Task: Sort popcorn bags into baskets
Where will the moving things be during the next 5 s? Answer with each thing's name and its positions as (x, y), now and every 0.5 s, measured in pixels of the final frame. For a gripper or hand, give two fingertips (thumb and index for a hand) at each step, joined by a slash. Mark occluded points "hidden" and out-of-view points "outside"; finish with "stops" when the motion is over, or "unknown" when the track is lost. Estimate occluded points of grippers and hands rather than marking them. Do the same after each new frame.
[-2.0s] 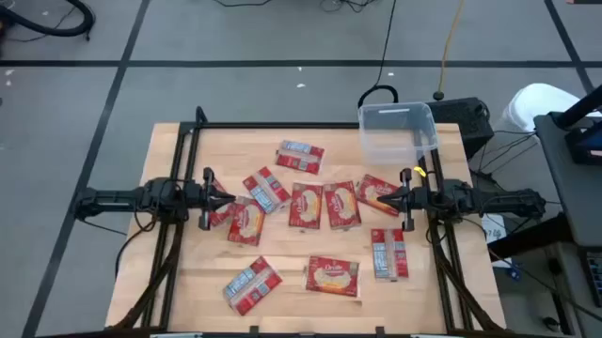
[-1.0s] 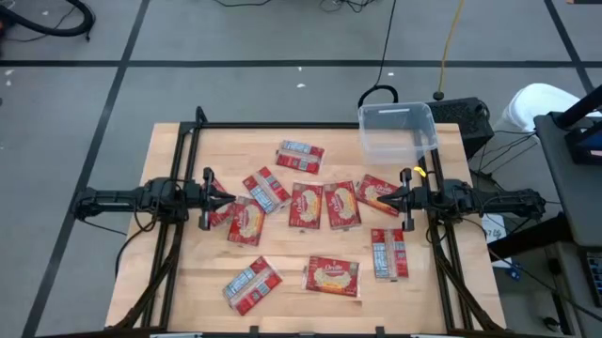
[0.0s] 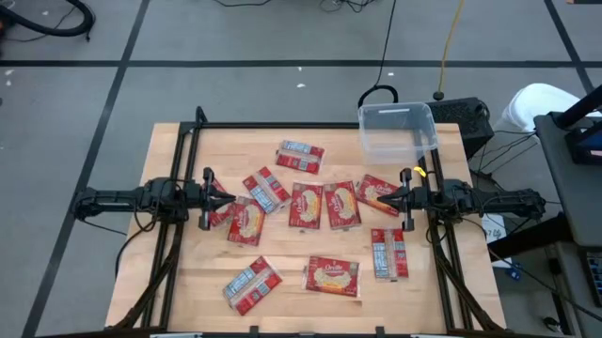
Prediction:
robot's right gripper: (377, 200)/(377, 200) (377, 200)/(377, 200) (377, 200)/(377, 200) (377, 200)/(377, 200) (377, 200)/(377, 200) (377, 200)/(377, 200) (377, 200)/(377, 199) (384, 187)/(384, 187) (388, 170)/(388, 170) (382, 178)/(382, 178) (379, 184)/(379, 184)

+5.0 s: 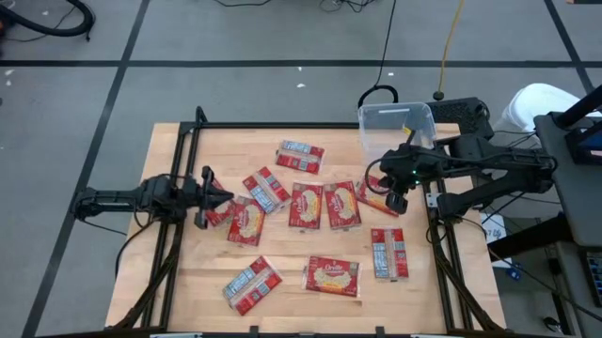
robot's left gripper: (234, 195)/(234, 197) (235, 190)/(235, 192) (263, 194)/(262, 196) (286, 209)/(286, 211) (302, 214)/(302, 216) (304, 212)/(304, 214) (305, 211)/(305, 214) (308, 208)/(308, 210) (321, 212)/(321, 214) (322, 209)/(323, 219) (321, 210)/(323, 221)
robot's right gripper: (379, 184)/(379, 184) (370, 190)/(370, 190) (364, 210)/(364, 210) (371, 222)/(371, 221) (385, 218)/(388, 209) (389, 214)/(393, 202) (387, 212)/(387, 212) (372, 208)/(372, 208) (368, 197)/(368, 197) (373, 205)/(373, 205) (385, 210)/(387, 200)

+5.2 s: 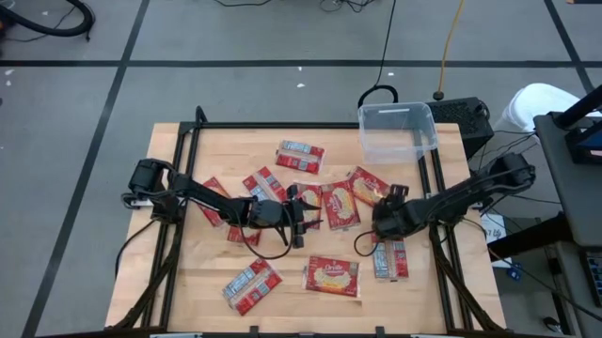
red popcorn bag: (371, 189) (365, 188) (365, 188) (364, 189) (362, 192) (360, 194) (355, 195) (351, 199) (349, 207) stops
red popcorn bag: (340, 205) (340, 205) (340, 205) (340, 205) (338, 205) (336, 206) (336, 206) (336, 213) (334, 223) stops
robot's left gripper: (321, 210)/(322, 222) (320, 210)/(321, 222) (319, 211)/(320, 222) (318, 209)/(320, 221) (319, 212)/(320, 223) (325, 207)/(327, 219) (347, 184)/(349, 204) (348, 204)/(348, 206) (347, 210)/(347, 211) stops
robot's right gripper: (387, 211)/(388, 200) (368, 215)/(368, 206) (378, 209)/(378, 197) (375, 205)/(375, 200) (364, 203)/(364, 203) (360, 199)/(360, 199) (355, 199)/(355, 199) (349, 200)/(349, 200) (346, 203)/(349, 195) (353, 220)/(356, 209) (356, 214)/(359, 199)

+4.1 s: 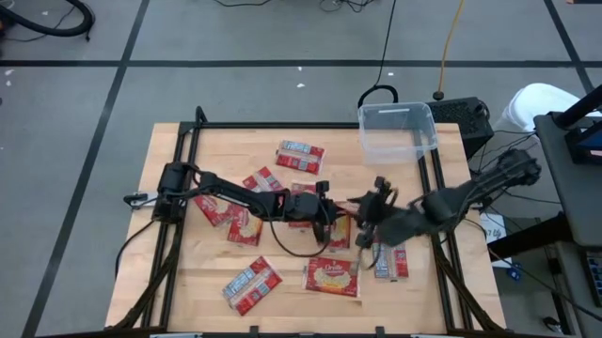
red popcorn bag: (349, 208) (347, 208) (346, 208) (344, 208) (358, 180) (373, 149) (372, 150) (352, 163) (356, 167) (353, 174) (352, 178)
robot's left gripper: (347, 211)/(347, 212) (345, 210)/(345, 212) (345, 209)/(345, 211) (338, 203)/(338, 208) (305, 180)/(310, 192) (304, 185)/(308, 192) (310, 183)/(313, 190) (326, 155)/(332, 176) (326, 149)/(332, 168) (327, 161)/(328, 183) (328, 171)/(328, 181)
robot's right gripper: (344, 209)/(347, 200) (354, 221)/(357, 208) (355, 212)/(358, 198) (355, 201)/(355, 200) (359, 186)/(359, 185) (377, 151)/(378, 150) (378, 150)/(378, 149) (360, 166)/(360, 165) (360, 171)/(361, 170) (358, 177)/(358, 175) (357, 181)/(358, 179)

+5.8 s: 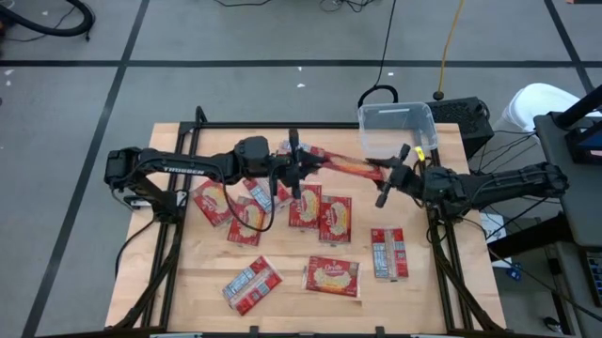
red popcorn bag: (353, 166) (368, 132) (380, 107) (382, 114) (384, 122) (386, 130) (388, 140) stops
human hand: outside outside (327, 335)/(330, 325) (340, 335)/(345, 326) (353, 335)/(360, 326) (358, 336)/(366, 328) (357, 336)/(366, 330) outside outside outside outside
robot's left gripper: (328, 160)/(328, 161) (329, 122)/(329, 123) (364, 109)/(364, 110) (374, 118)/(373, 119) (372, 122)/(371, 123) (369, 125)/(366, 128) (370, 121)/(365, 132) (348, 114)/(348, 122) (316, 173)/(316, 174) (314, 192)/(314, 193) (316, 201)/(316, 203)
robot's right gripper: (362, 167)/(366, 159) (361, 186)/(367, 174) (357, 221)/(358, 209) (361, 236)/(361, 223) (363, 241)/(363, 228) (363, 241)/(363, 228) (364, 241)/(364, 228) (362, 231)/(364, 218) (362, 196)/(370, 186) (360, 135)/(371, 128) (359, 129)/(370, 124)

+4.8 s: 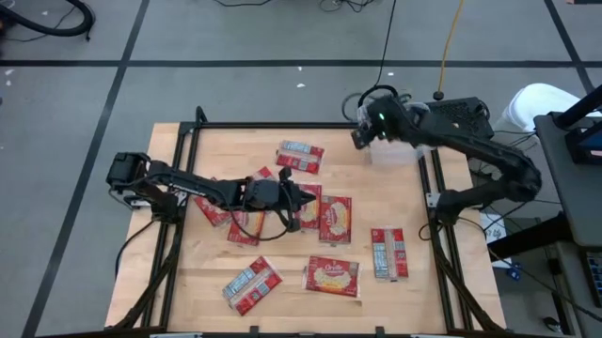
robot's left gripper: (316, 198)/(316, 199) (316, 203)/(316, 205) (316, 203)/(316, 205) (316, 205)/(316, 207) (316, 207)/(316, 209) (315, 210)/(316, 212) (315, 213)/(315, 214) (315, 213)/(315, 215) (315, 213)/(315, 215) (312, 216)/(312, 218) (310, 229)/(310, 231)
robot's right gripper: (360, 127)/(371, 121) (362, 132)/(372, 127) (370, 132)/(371, 131) (416, 114)/(416, 114) (420, 127)/(420, 127) (425, 123)/(425, 123) (415, 132)/(415, 132) (391, 128)/(396, 125) (371, 134)/(381, 127) (351, 189)/(356, 178) (341, 220)/(345, 208)

